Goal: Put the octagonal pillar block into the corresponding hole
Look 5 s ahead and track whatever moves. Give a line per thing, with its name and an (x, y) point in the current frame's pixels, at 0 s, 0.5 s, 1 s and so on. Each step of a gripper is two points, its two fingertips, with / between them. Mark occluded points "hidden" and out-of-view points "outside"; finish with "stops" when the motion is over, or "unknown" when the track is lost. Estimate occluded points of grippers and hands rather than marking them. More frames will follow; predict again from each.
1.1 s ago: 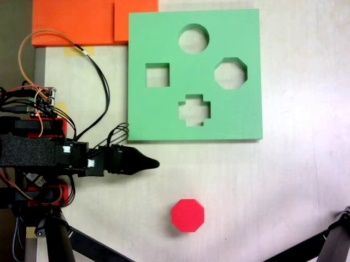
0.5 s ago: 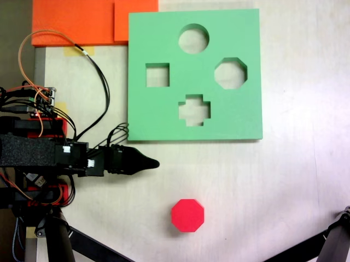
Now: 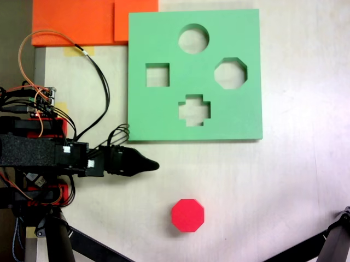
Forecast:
red octagonal pillar block: (188, 216) (188, 216) (188, 216) (188, 216) (188, 216) (188, 216) (187, 215) (186, 212) (174, 196) (178, 153) (199, 107)
black robot gripper: (159, 166)/(156, 165) (142, 201)/(143, 174) (129, 206)/(135, 174) (135, 214)/(141, 177) (167, 228)/(173, 188) (180, 238)/(187, 196) (184, 240)/(190, 198) (182, 233)/(189, 196) (168, 215)/(179, 180) (169, 172)/(183, 138) (187, 126)/(201, 91)

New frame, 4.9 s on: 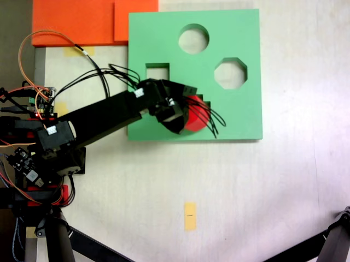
red octagonal pillar block: (192, 114) (223, 82) (224, 74) (227, 70) (233, 68) stops
black robot gripper: (181, 132)/(196, 97) (211, 103)/(221, 65) (218, 93)/(227, 57) (226, 89)/(230, 52) (243, 83)/(238, 48) (241, 88)/(234, 49) (234, 95)/(226, 51) (226, 103)/(220, 53) (221, 83)/(203, 54) (174, 158)/(164, 123) (163, 170)/(159, 163)

